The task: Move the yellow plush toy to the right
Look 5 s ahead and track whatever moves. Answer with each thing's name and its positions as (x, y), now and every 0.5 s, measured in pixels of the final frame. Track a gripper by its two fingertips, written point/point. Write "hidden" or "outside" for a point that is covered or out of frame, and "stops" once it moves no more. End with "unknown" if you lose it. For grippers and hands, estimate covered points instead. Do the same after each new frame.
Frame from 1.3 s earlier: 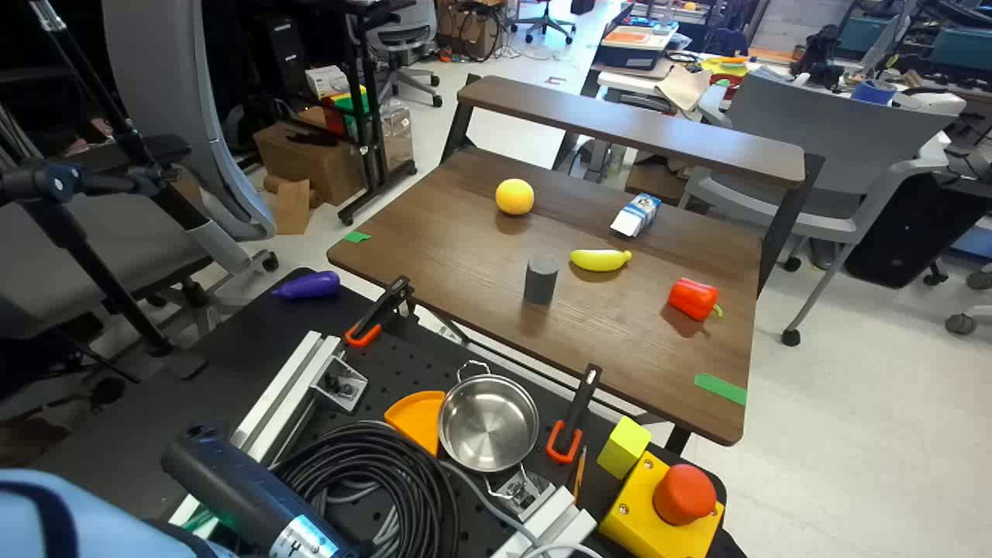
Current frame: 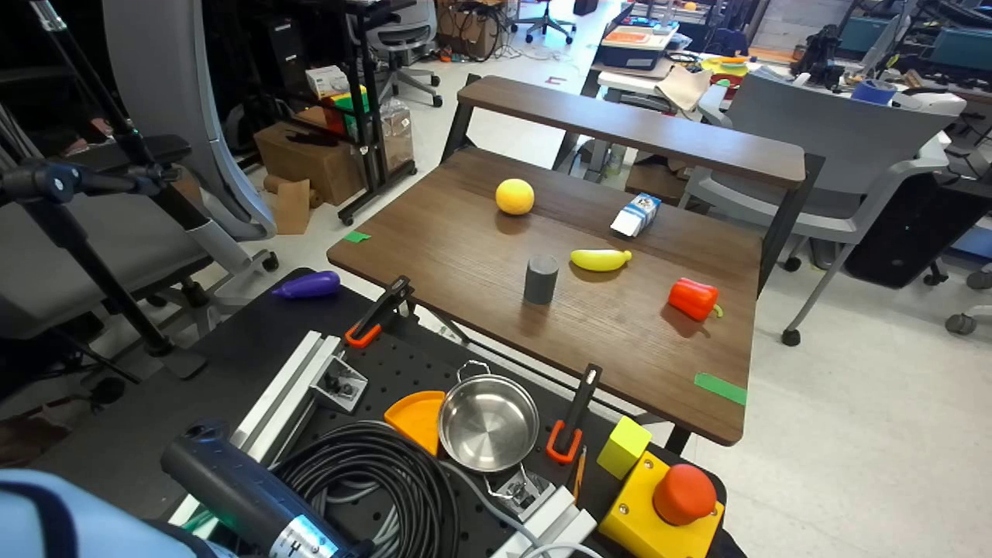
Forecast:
yellow plush ball: (515, 197) (515, 197) (515, 197) (515, 197) (515, 197) (515, 197) (516, 197) (519, 196) (519, 178) (548, 156) (602, 183)
gripper: (585, 12)/outside (626, 22)/outside (614, 75)/(542, 42) (576, 117)/(519, 89) (565, 160)/(517, 135) (534, 188)/(492, 165) (539, 201)/(498, 181) (533, 203)/(511, 192) (526, 185)/(515, 180) (554, 160)/(541, 154) (612, 186)/(598, 178)

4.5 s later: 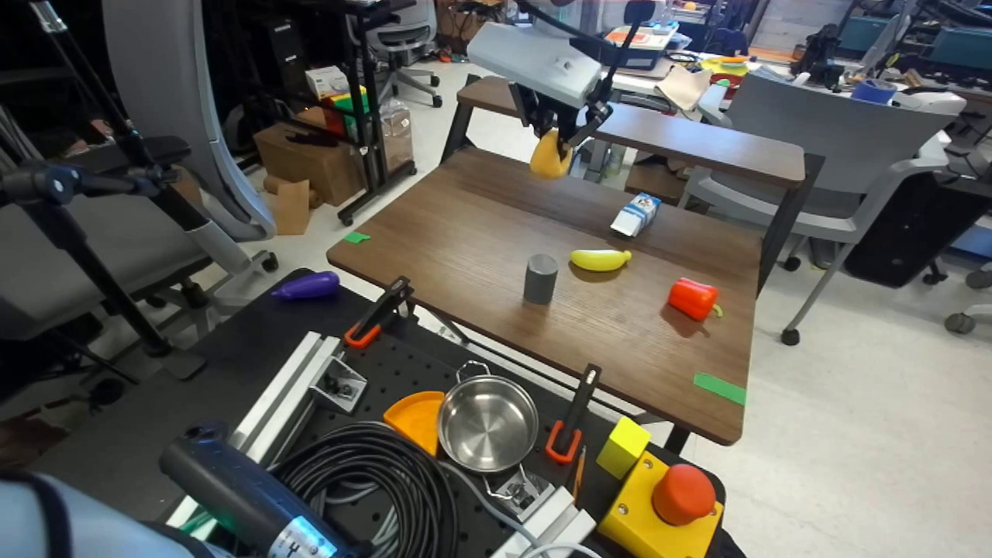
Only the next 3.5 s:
yellow plush ball: (550, 155) (606, 186) (622, 237) (632, 272) (639, 287) (642, 297) stops
gripper: (559, 159)/(546, 153) (615, 190)/(601, 182) (639, 248)/(625, 238) (637, 284)/(625, 273) (647, 293)/(637, 282) (647, 304)/(638, 294) (654, 308)/(634, 285) (660, 299)/(620, 254)

